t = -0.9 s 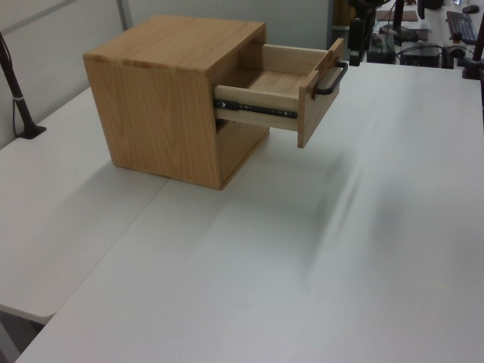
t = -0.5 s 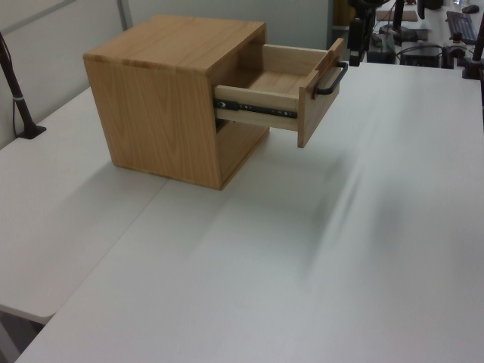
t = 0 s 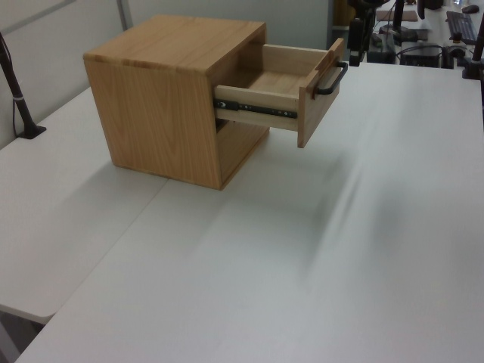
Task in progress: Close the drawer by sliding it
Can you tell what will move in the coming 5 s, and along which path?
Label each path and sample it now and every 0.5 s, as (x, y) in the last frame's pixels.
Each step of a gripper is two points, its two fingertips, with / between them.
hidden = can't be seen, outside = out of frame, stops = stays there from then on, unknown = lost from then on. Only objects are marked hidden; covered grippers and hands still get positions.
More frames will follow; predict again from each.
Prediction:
wooden drawer with black handle: (284, 89) (284, 89) (284, 89) (284, 89) (270, 87) (235, 82) (212, 78) (204, 77) stops
gripper: (364, 51)/(355, 66) (364, 52)/(356, 66) (366, 68)/(364, 79) (359, 90)/(358, 91) (328, 91)/(328, 92) (293, 81)/(293, 81) (272, 73)/(272, 73) (264, 73)/(263, 73) (293, 68)/(293, 68) (353, 45)/(342, 52) (371, 54)/(358, 71)

